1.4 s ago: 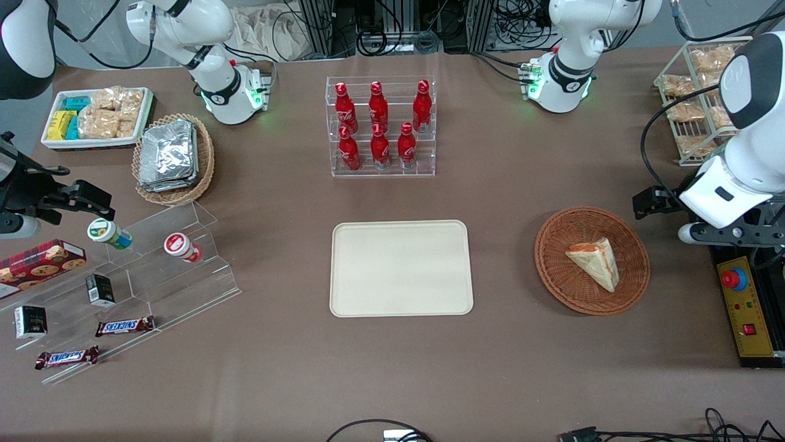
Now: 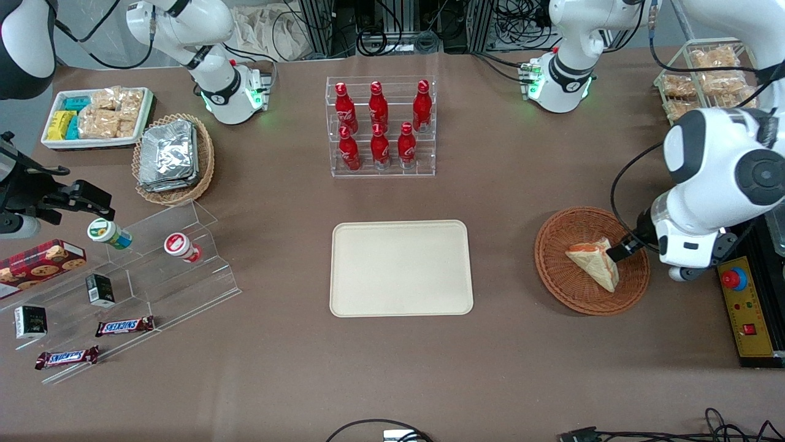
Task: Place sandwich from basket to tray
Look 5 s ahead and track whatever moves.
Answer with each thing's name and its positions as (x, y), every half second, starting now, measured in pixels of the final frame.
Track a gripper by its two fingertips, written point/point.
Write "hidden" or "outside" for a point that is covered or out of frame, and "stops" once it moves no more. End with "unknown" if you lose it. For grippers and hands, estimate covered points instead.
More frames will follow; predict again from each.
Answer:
wrapped triangular sandwich: (596, 262) (596, 262) (596, 262) (596, 263) (601, 267) (532, 270) hidden hidden hidden (439, 274) (439, 274)
gripper: (612, 253)/(642, 229) (601, 266)/(621, 241) (594, 272)/(609, 246) (590, 269)/(599, 254) (607, 263)/(616, 254) (535, 264)/(543, 262) (443, 257)/(451, 258) (440, 266)/(447, 267) (432, 270)/(459, 267) (461, 276)/(498, 268) (510, 229)/(550, 218)

